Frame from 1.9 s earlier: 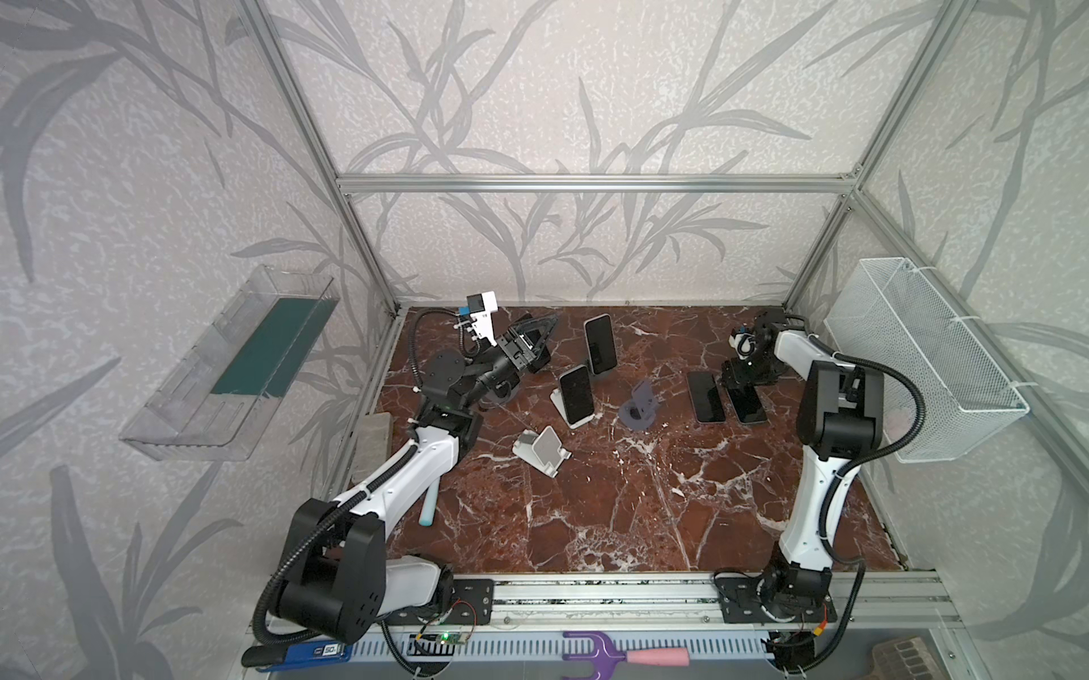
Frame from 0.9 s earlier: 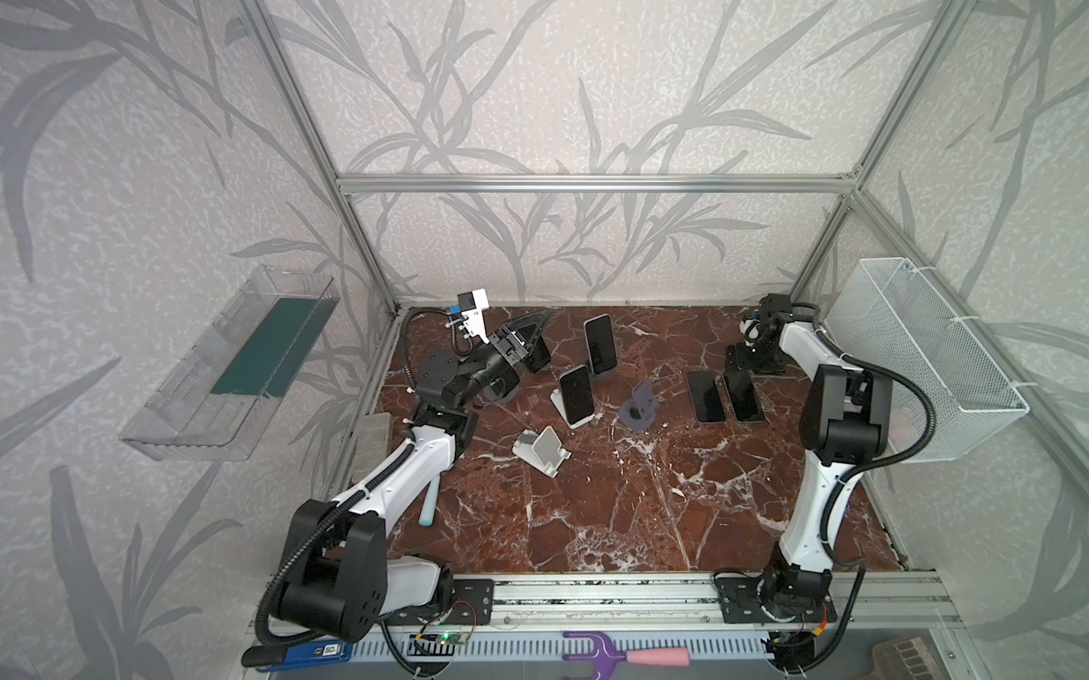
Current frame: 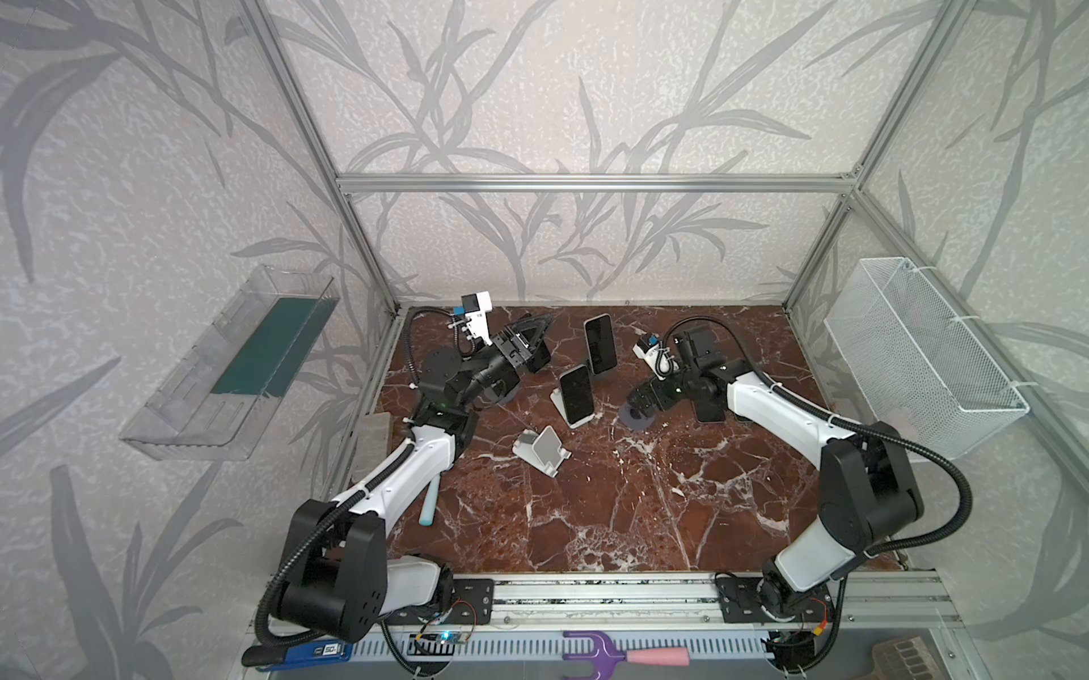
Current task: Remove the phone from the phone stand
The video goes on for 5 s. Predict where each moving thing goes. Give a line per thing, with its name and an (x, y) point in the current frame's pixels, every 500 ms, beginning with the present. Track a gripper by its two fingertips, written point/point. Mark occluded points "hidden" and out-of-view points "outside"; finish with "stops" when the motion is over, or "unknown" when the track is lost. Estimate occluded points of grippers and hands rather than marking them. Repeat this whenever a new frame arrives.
purple phone stand: (638, 406) (638, 407) (641, 396) (655, 348) stops
left gripper: (551, 314)/(544, 340) (551, 314)/(544, 340) (551, 314)/(544, 340) (551, 314)/(544, 340) (549, 315)/(543, 340) (539, 317)/(535, 342) (537, 324)/(537, 347) (537, 332)/(538, 353) (525, 335)/(525, 356) stops
right gripper: (633, 410)/(630, 394) (634, 408)/(629, 394) (640, 394)/(638, 384) (648, 342)/(658, 338) (648, 333)/(659, 330) (663, 343)/(668, 330) (666, 380)/(668, 360) (694, 421)/(698, 402) (663, 438)/(661, 415) (625, 421)/(620, 397) (588, 411)/(591, 388)

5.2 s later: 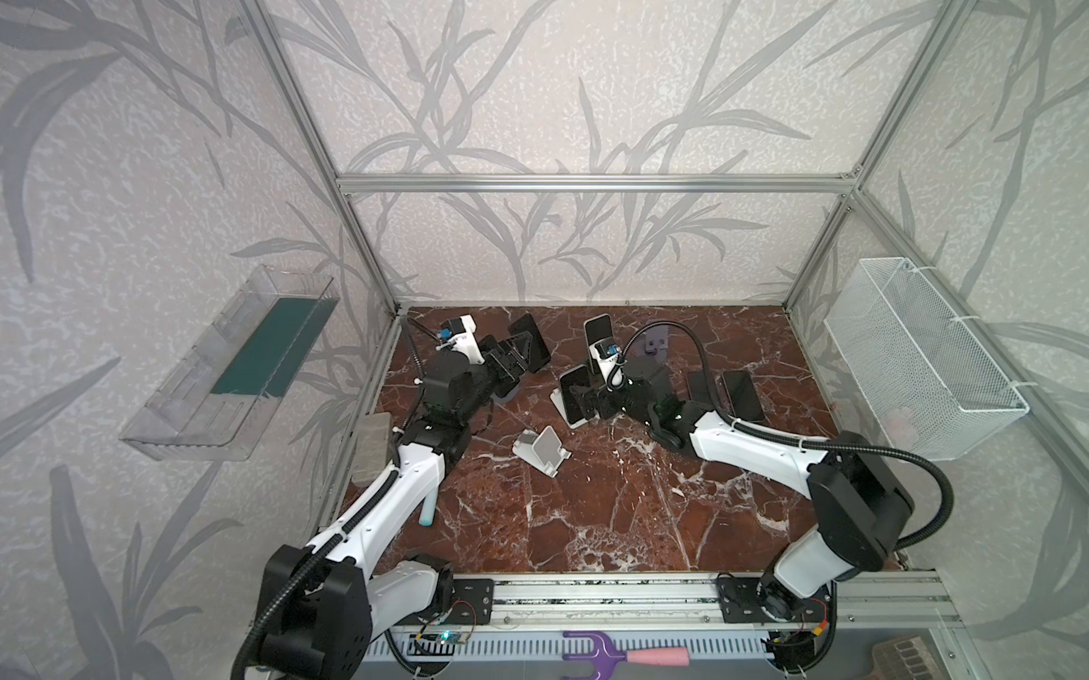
black phone: (577, 394) (576, 395) (575, 395) (573, 396) (577, 394) (587, 388) (613, 385) (655, 389) (680, 393) stops
left gripper: (526, 335)/(526, 359) (532, 334)/(530, 357) (533, 334)/(531, 356) (534, 333)/(533, 355) (534, 333)/(533, 355) (535, 333)/(533, 355) (537, 333)/(536, 355) (540, 333)/(539, 355) (553, 341)/(548, 363) (568, 351)/(557, 377) (573, 355)/(561, 381)
right gripper: (573, 408)/(580, 386) (566, 402)/(585, 387) (563, 402)/(585, 388) (560, 401)/(585, 389) (564, 400)/(589, 389) (575, 394)/(599, 384) (601, 391)/(624, 382) (643, 392)/(667, 387) (667, 395)/(692, 391) (664, 393)/(690, 390) (659, 382)/(686, 379)

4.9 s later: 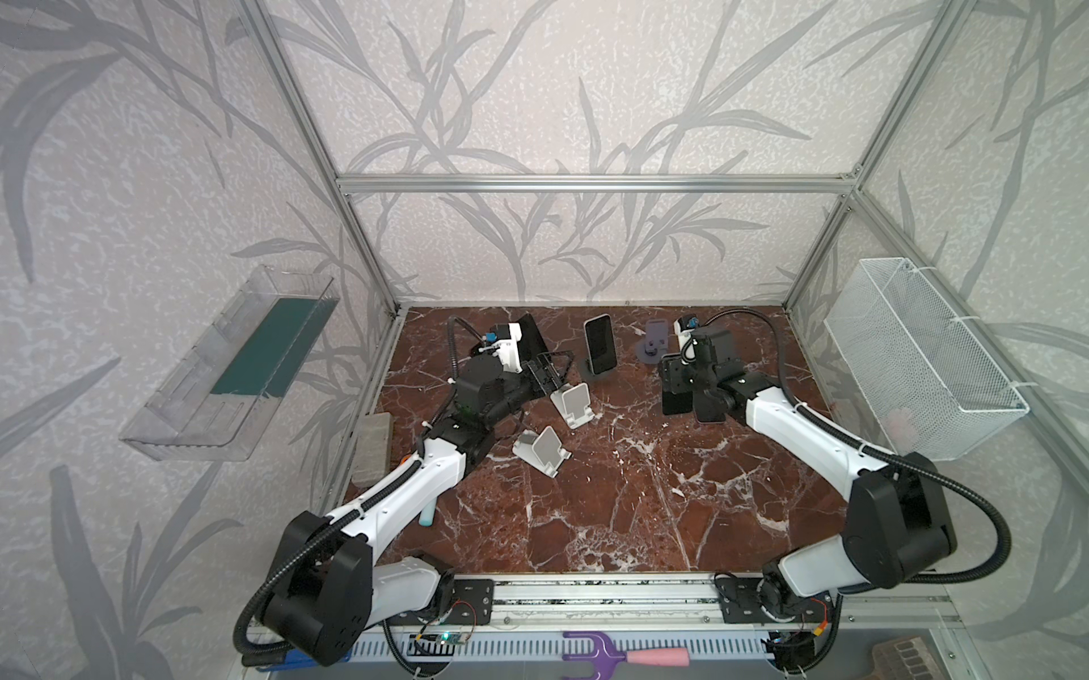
left gripper: (573, 355)/(561, 381) (573, 355)/(561, 381) (573, 355)/(561, 381) (573, 355)/(561, 381) (573, 355)/(561, 381) (573, 354)/(561, 381) (573, 353)/(561, 380) (572, 351)/(560, 378) (560, 346)/(551, 371) (536, 341)/(534, 362) (519, 338)/(519, 358)
right gripper: (660, 381)/(687, 377) (653, 386)/(681, 384) (653, 386)/(681, 384) (652, 387)/(682, 385) (652, 388)/(683, 387) (652, 390)/(684, 389) (651, 389)/(683, 388) (650, 385)/(681, 384) (662, 383)/(679, 375) (665, 411)/(665, 391) (627, 412)/(625, 392)

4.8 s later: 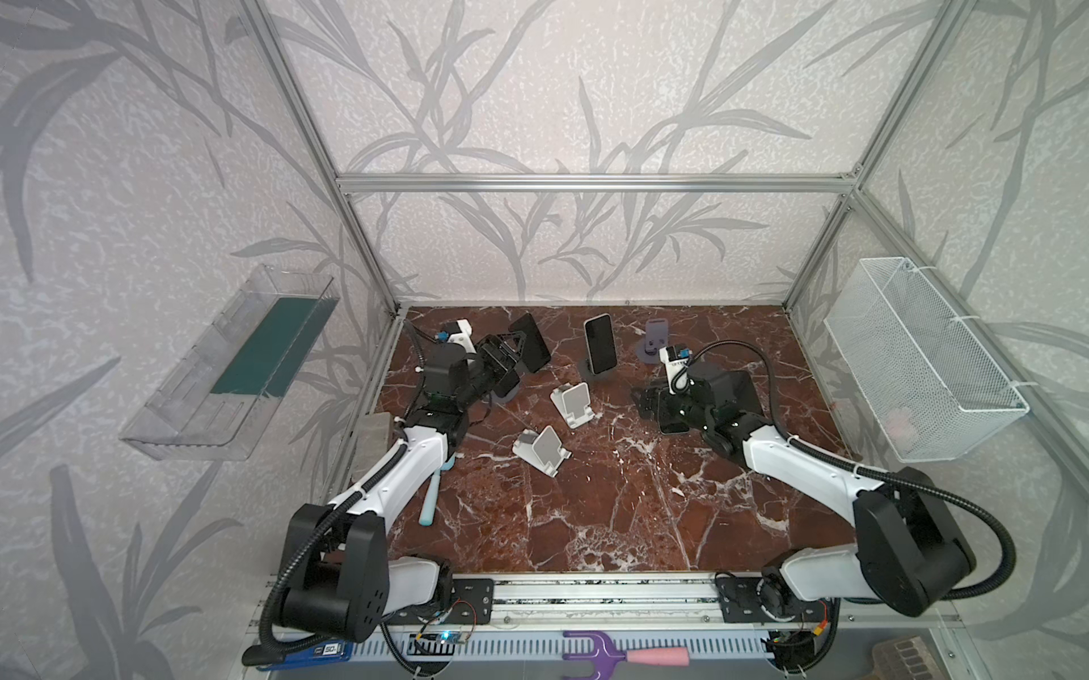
white phone stand: (573, 405) (573, 405) (573, 405) (578, 405) (639, 367) (685, 337) stops
right gripper: (638, 411)/(635, 391) (605, 413)/(605, 395) (573, 415)/(576, 399) (575, 417)/(579, 402) (635, 380)/(644, 372) (677, 347)/(691, 344) (681, 341)/(694, 337) (677, 338)/(695, 336) (664, 343)/(677, 333) (649, 365)/(649, 346) (632, 375)/(633, 357)

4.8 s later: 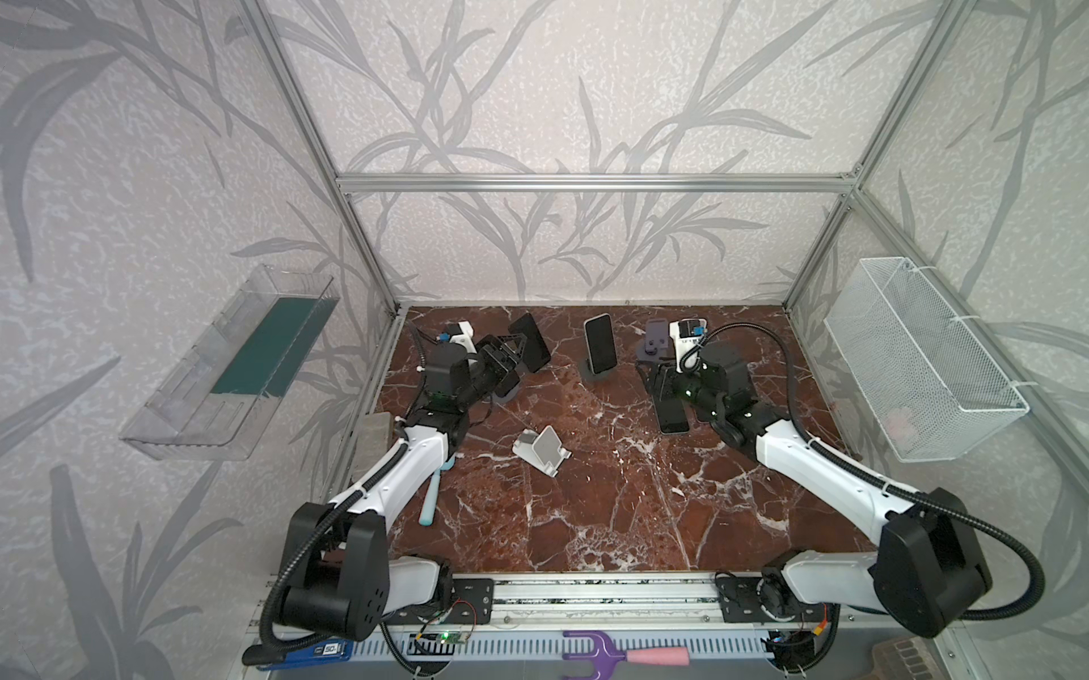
black phone with silver edge: (601, 343) (601, 343) (601, 343) (601, 343) (601, 343) (604, 345) (628, 342) (673, 379) (683, 408) (695, 441) (644, 437)
left gripper: (522, 337)/(521, 359) (514, 338)/(515, 360) (510, 337)/(514, 360) (513, 335)/(517, 359) (517, 335)/(519, 357) (517, 335)/(519, 357) (534, 333)/(530, 357) (572, 350)/(558, 376) stops
right gripper: (647, 384)/(642, 364) (610, 362)/(620, 346) (588, 347)/(609, 336) (583, 339)/(609, 333) (585, 341)/(611, 335) (588, 343)/(614, 336) (614, 346)/(640, 339) (659, 382)/(686, 377) (669, 409)/(697, 404) (678, 434)/(709, 431) (627, 421)/(657, 418)

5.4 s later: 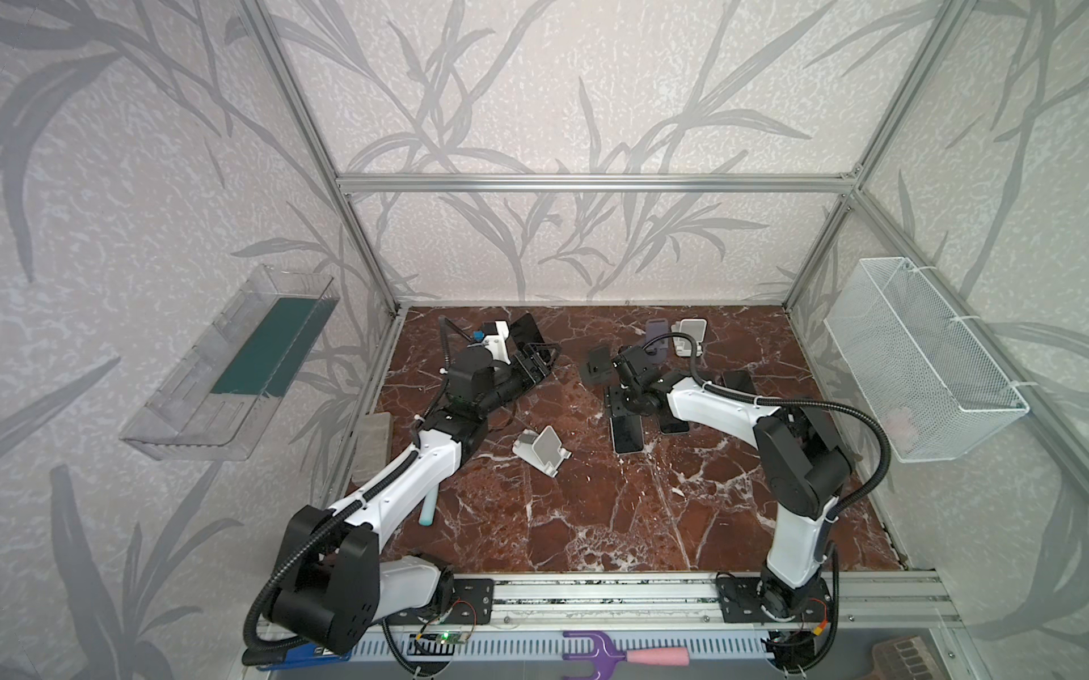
dark grey phone stand: (596, 364) (596, 364) (596, 364) (596, 364) (596, 364) (596, 364) (596, 364) (596, 364) (596, 364) (599, 357) (607, 341)
right gripper: (609, 405)/(640, 403) (609, 402)/(641, 400) (609, 401)/(642, 399) (609, 401)/(642, 399) (609, 401)/(642, 399) (607, 401)/(643, 399) (607, 401)/(643, 399) (602, 388)/(633, 384) (590, 372)/(612, 369) (586, 356)/(603, 354) (597, 339)/(612, 337)

